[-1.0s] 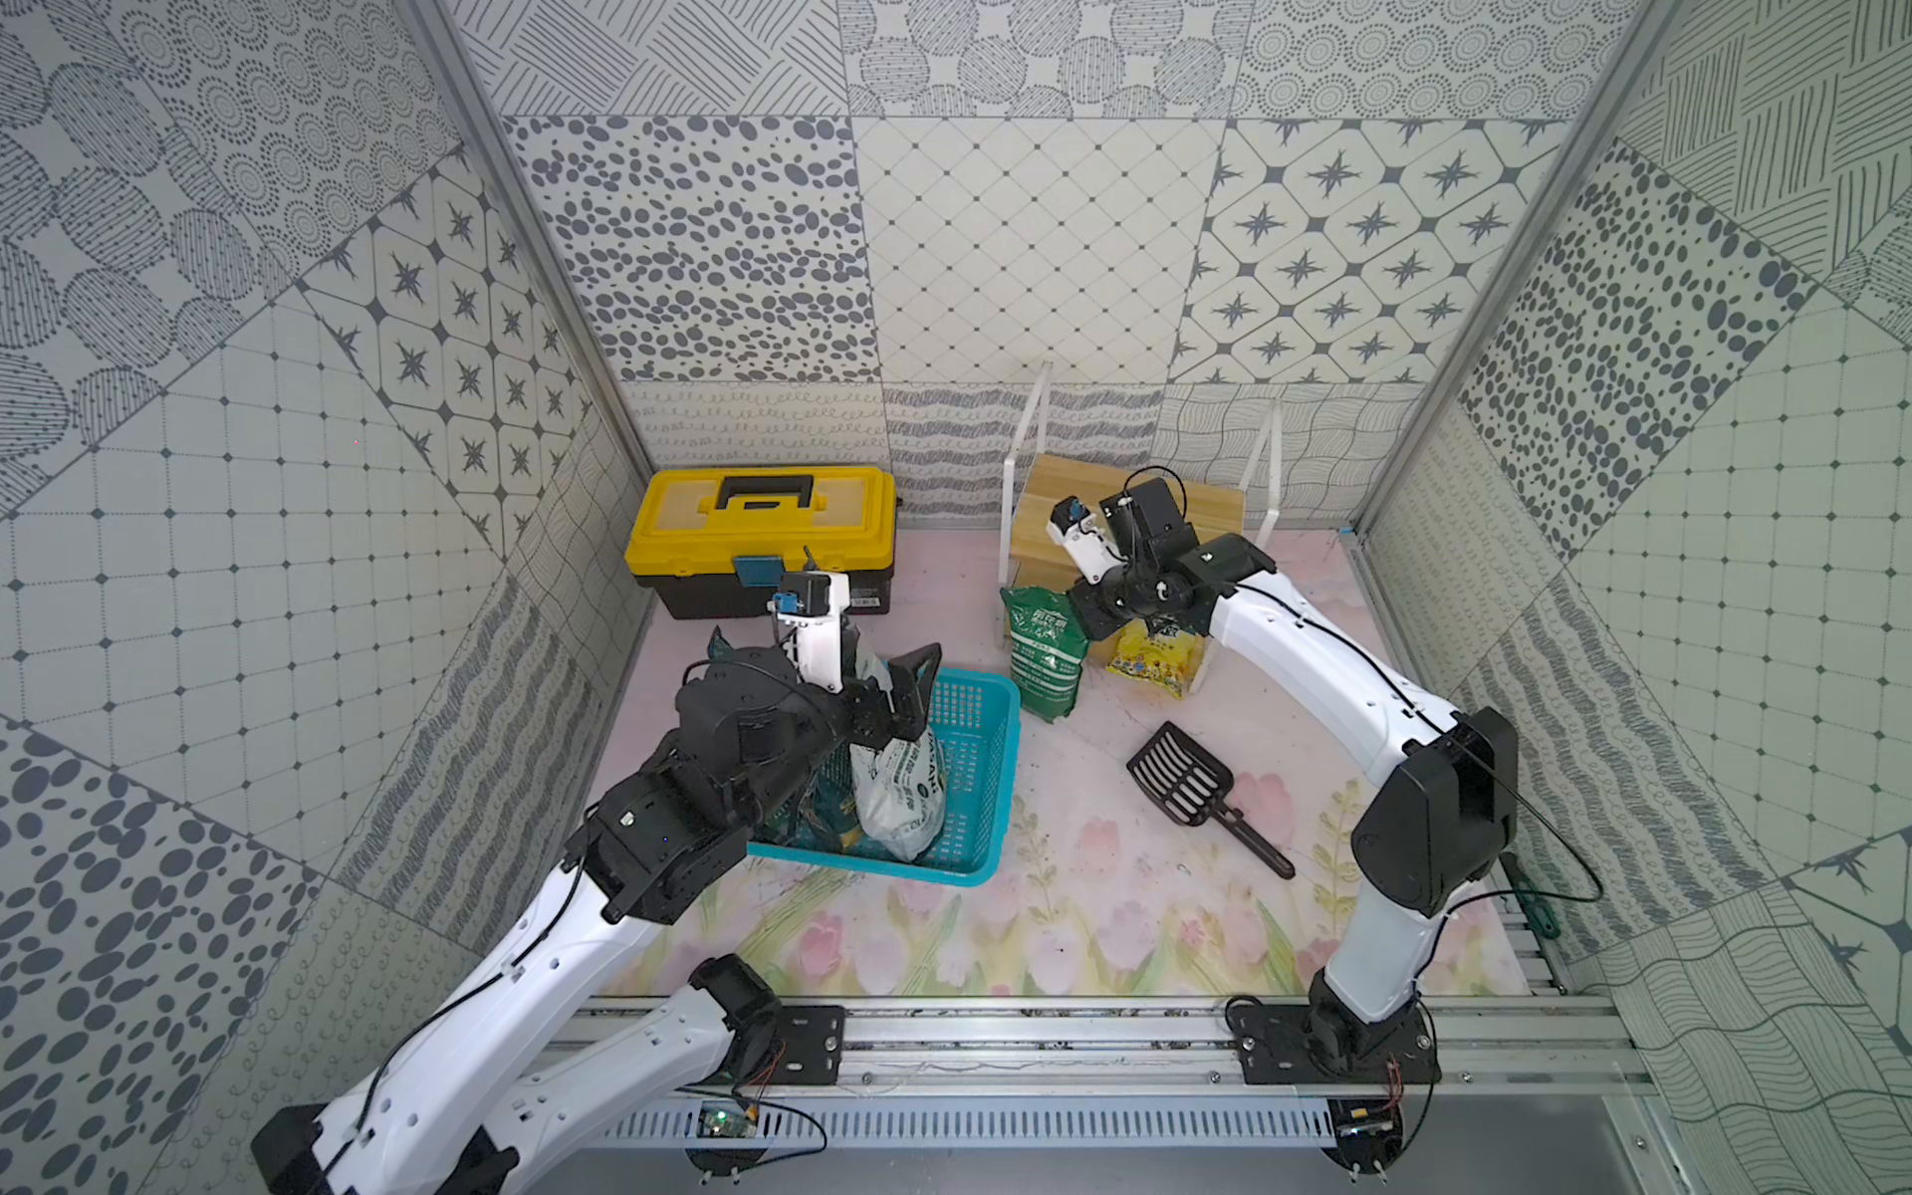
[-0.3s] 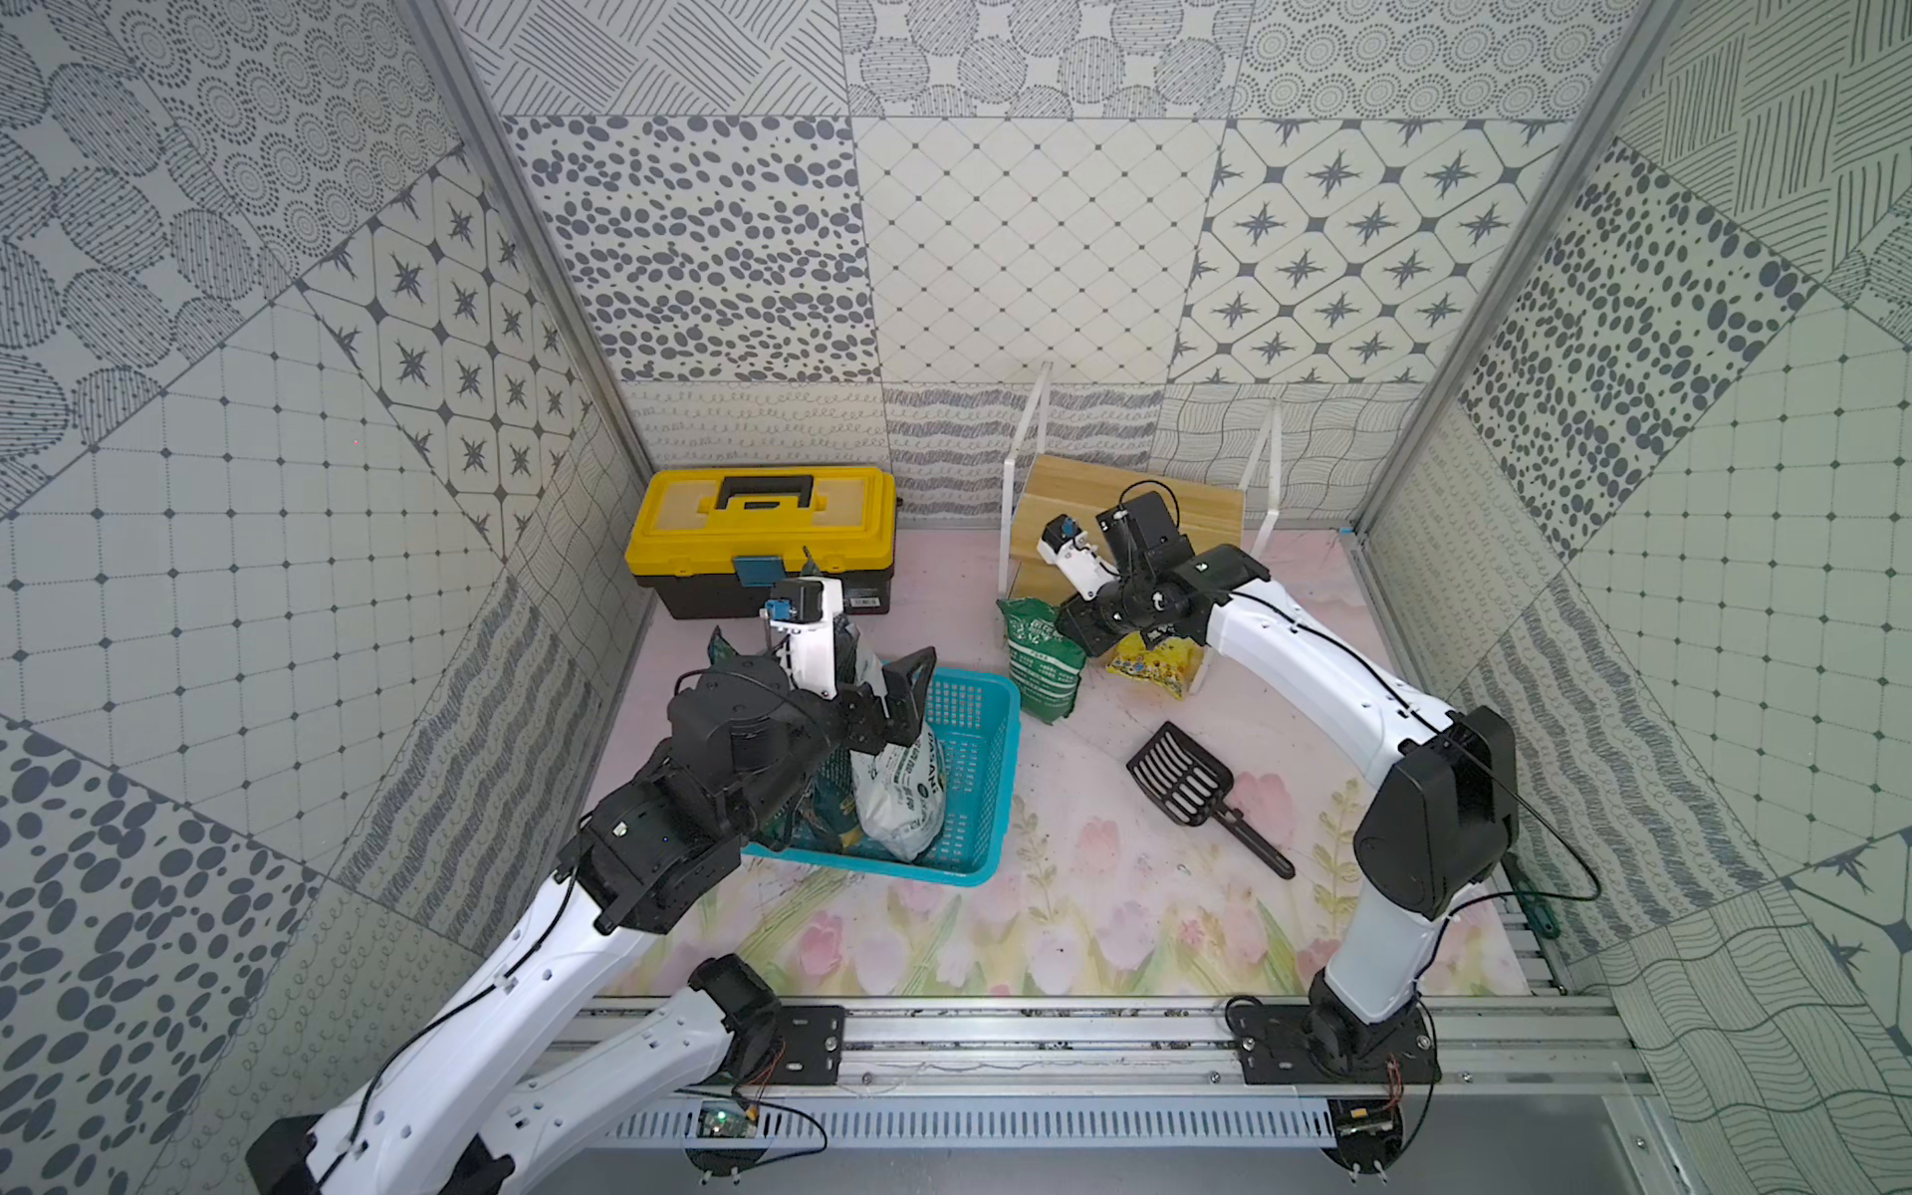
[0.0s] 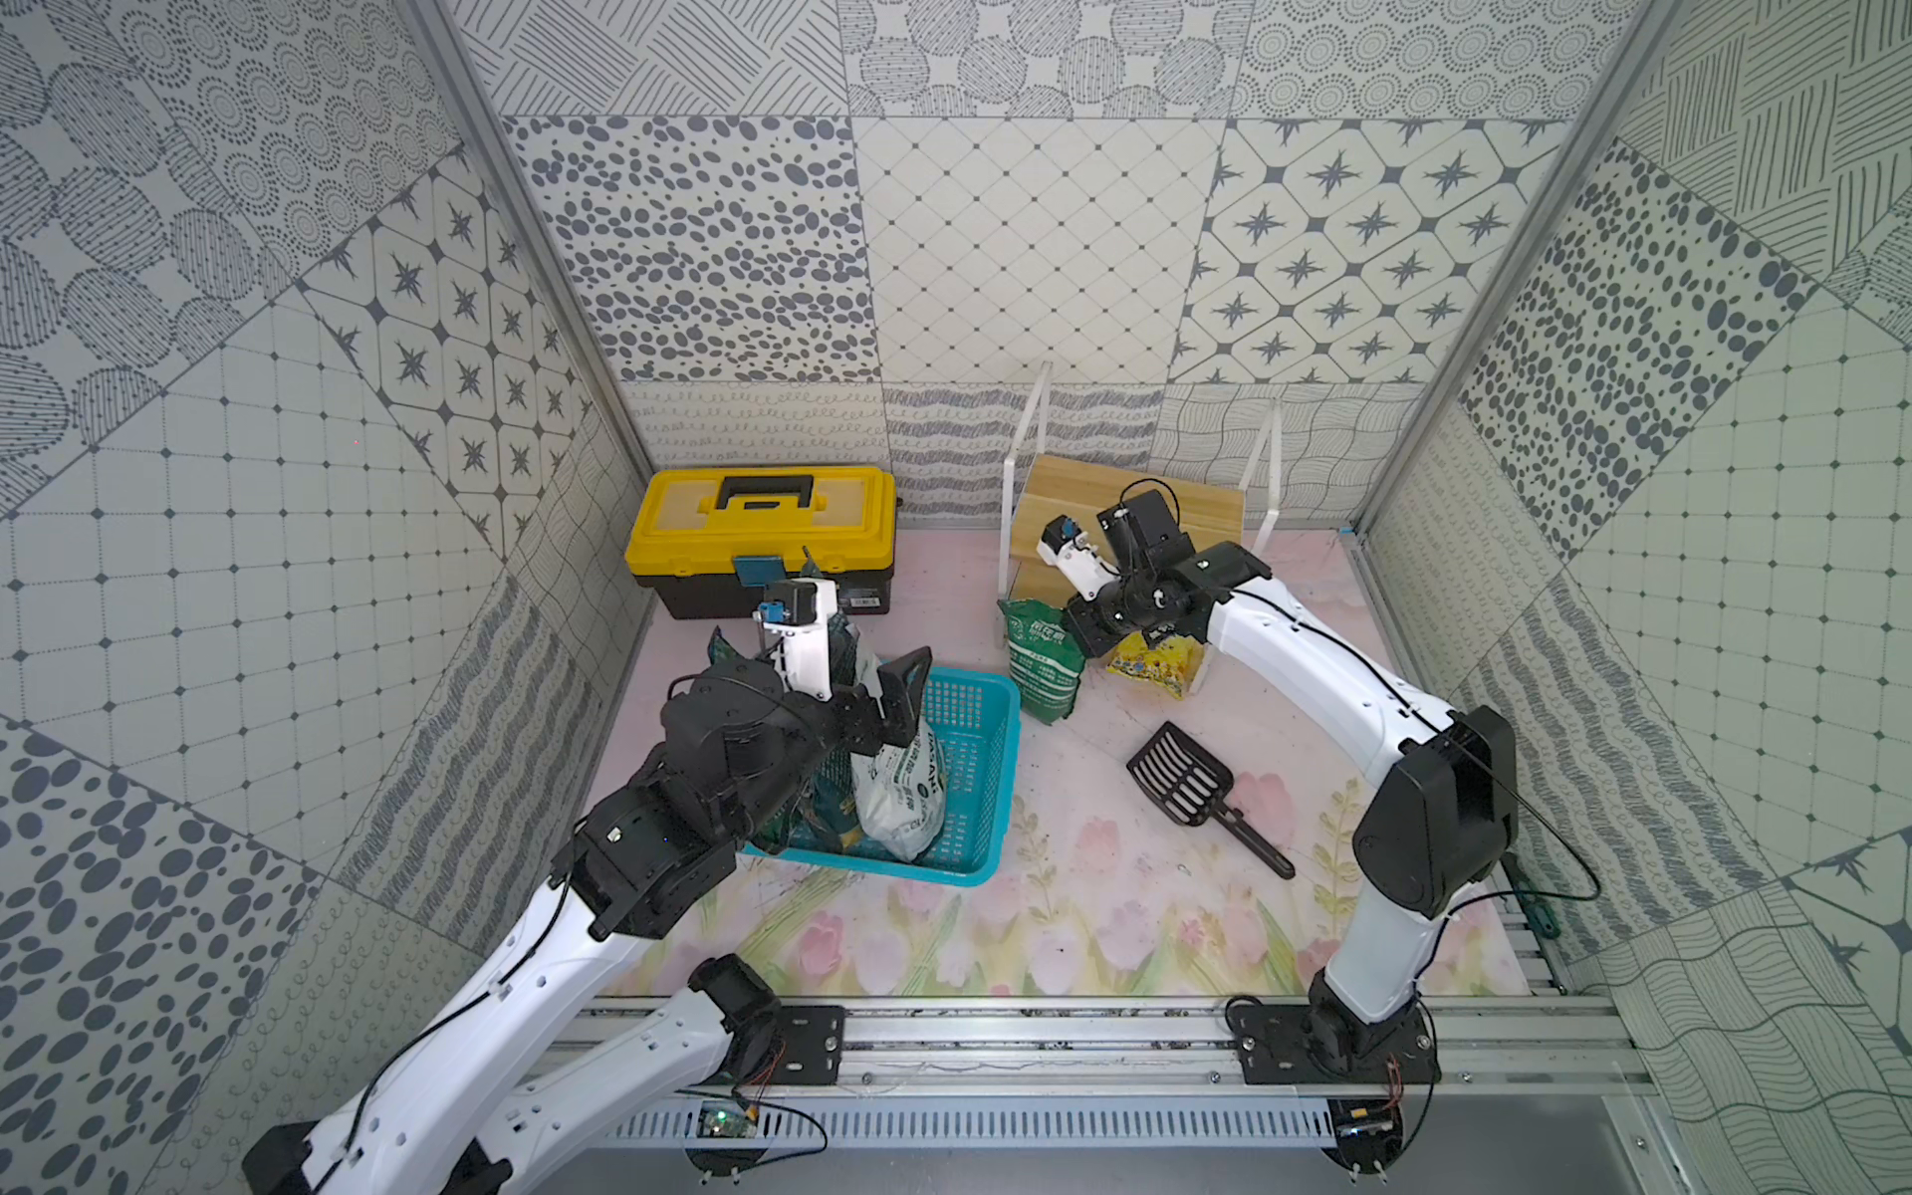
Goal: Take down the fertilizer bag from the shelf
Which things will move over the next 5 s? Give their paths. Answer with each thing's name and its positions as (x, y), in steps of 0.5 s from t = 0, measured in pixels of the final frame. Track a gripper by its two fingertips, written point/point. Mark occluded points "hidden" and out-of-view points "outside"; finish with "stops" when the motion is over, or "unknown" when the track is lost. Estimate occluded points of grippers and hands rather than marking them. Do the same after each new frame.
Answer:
small green fertilizer bag: (1043, 657) (1036, 626) (987, 650) (950, 694) stops
right gripper: (1058, 615)/(1064, 627) (1051, 589)/(1057, 600) (1000, 606)/(1006, 618) (947, 647)/(956, 660) (954, 652)/(970, 675) (1026, 629)/(1051, 662) (1093, 683)/(1126, 715) (1095, 696)/(1127, 718) (1103, 693)/(1129, 707) (1111, 687)/(1132, 700) (1123, 679)/(1138, 689)

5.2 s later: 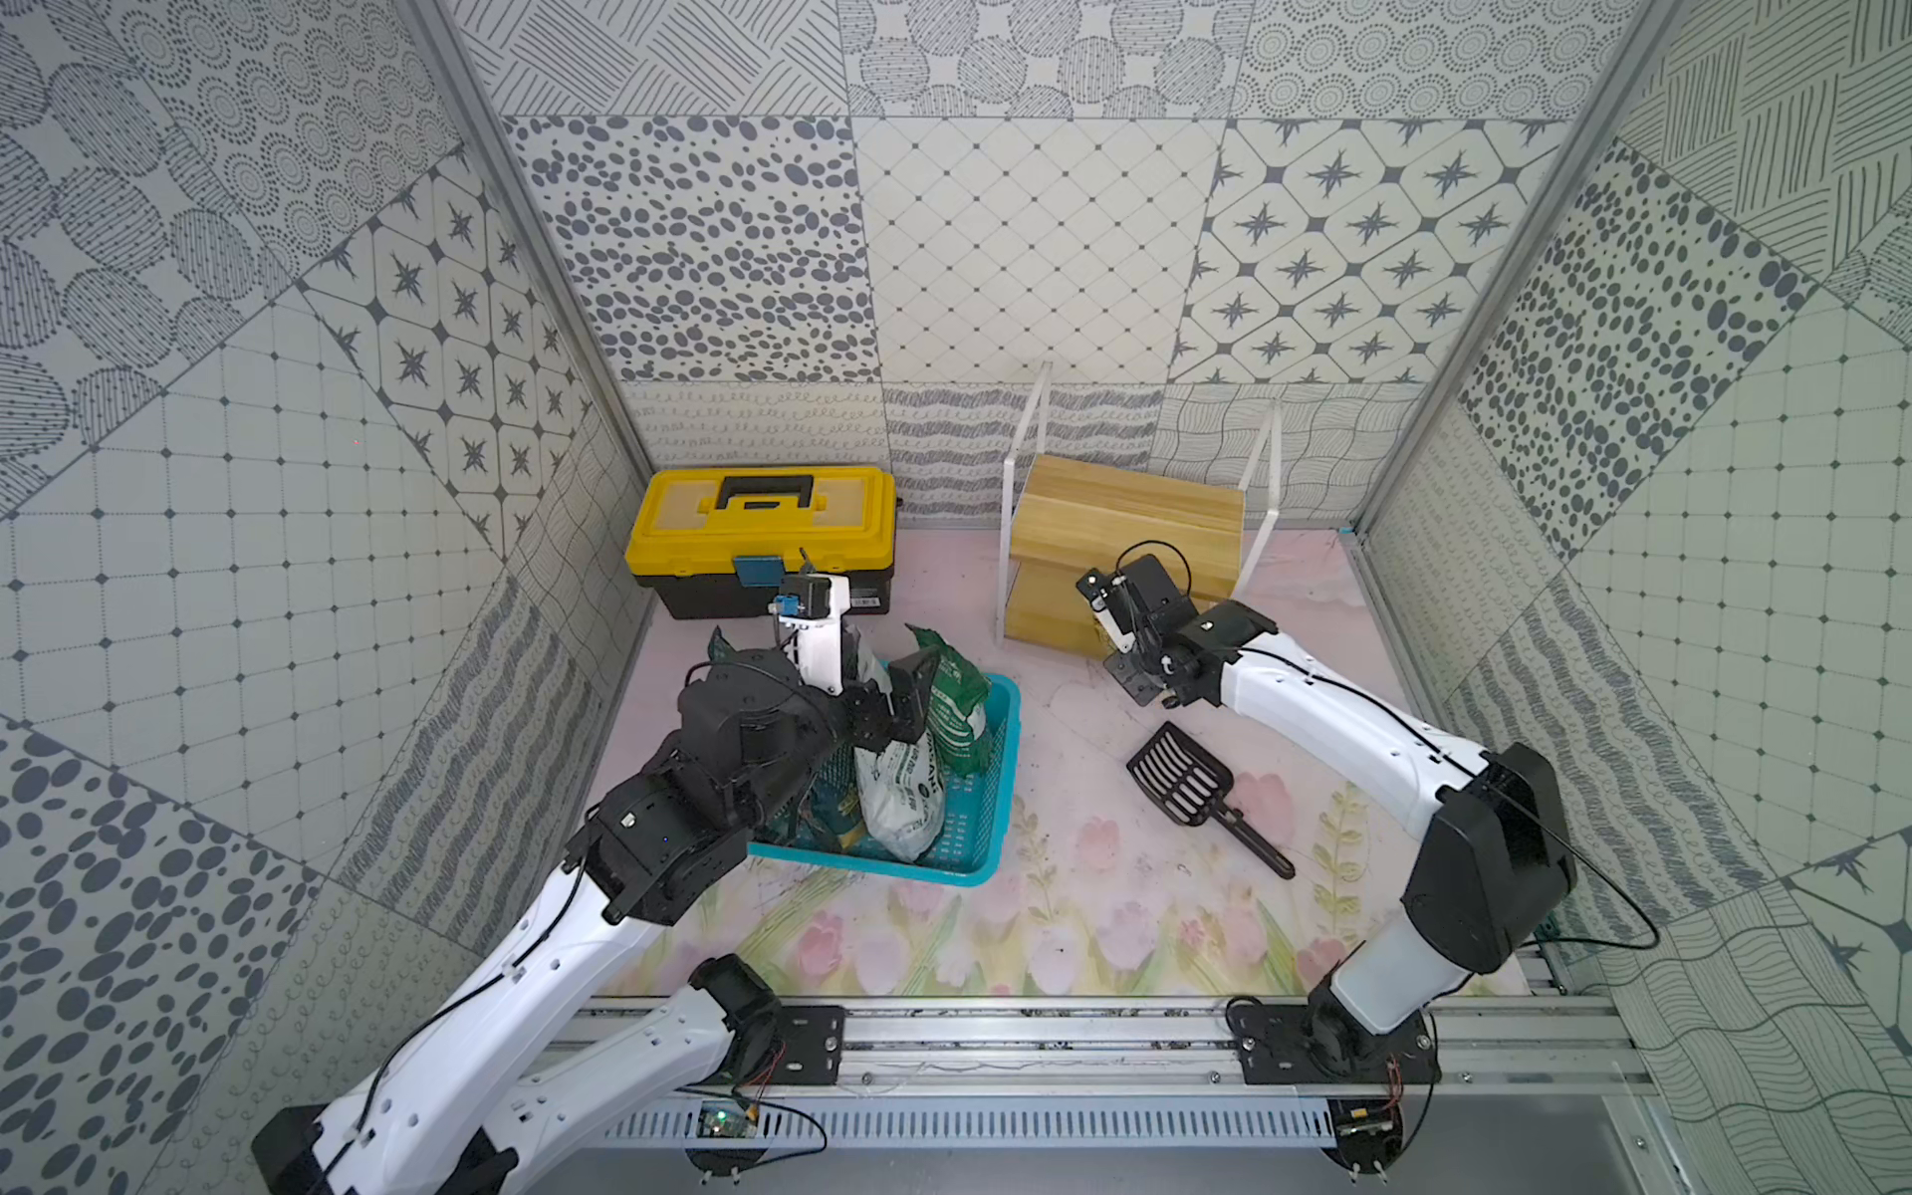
small yellow fertilizer bag: hidden (1093, 671) (1007, 744) (971, 778) (967, 794) stops
large dark teal bag: (813, 714) (813, 714) (813, 714) (813, 714) (813, 714) (813, 714) (813, 714) (813, 714) (816, 711) (827, 697) (842, 681)
dark green printed bag: (744, 741) (744, 741) (744, 741) (744, 741) (744, 741) (744, 741) (744, 741) (747, 739) (754, 733) (775, 713) (800, 690)
left gripper: (935, 654)/(875, 657) (935, 654)/(875, 657) (930, 657)/(871, 660) (918, 662)/(860, 665) (912, 660)/(854, 663) (882, 624)/(826, 630) (787, 614)/(748, 623) (734, 677)/(707, 680) (751, 727)/(723, 724) (768, 712)/(740, 707) (788, 697)/(761, 691)
right gripper: (1129, 675)/(1141, 684) (1096, 666)/(1103, 675) (1009, 733)/(1012, 744) (971, 766)/(974, 778) (961, 780)/(966, 792) (980, 747)/(987, 764) (1135, 663)/(1142, 692) (1263, 647)/(1265, 682) (1255, 677)/(1255, 717) (1223, 681)/(1224, 725) (1213, 681)/(1213, 727)

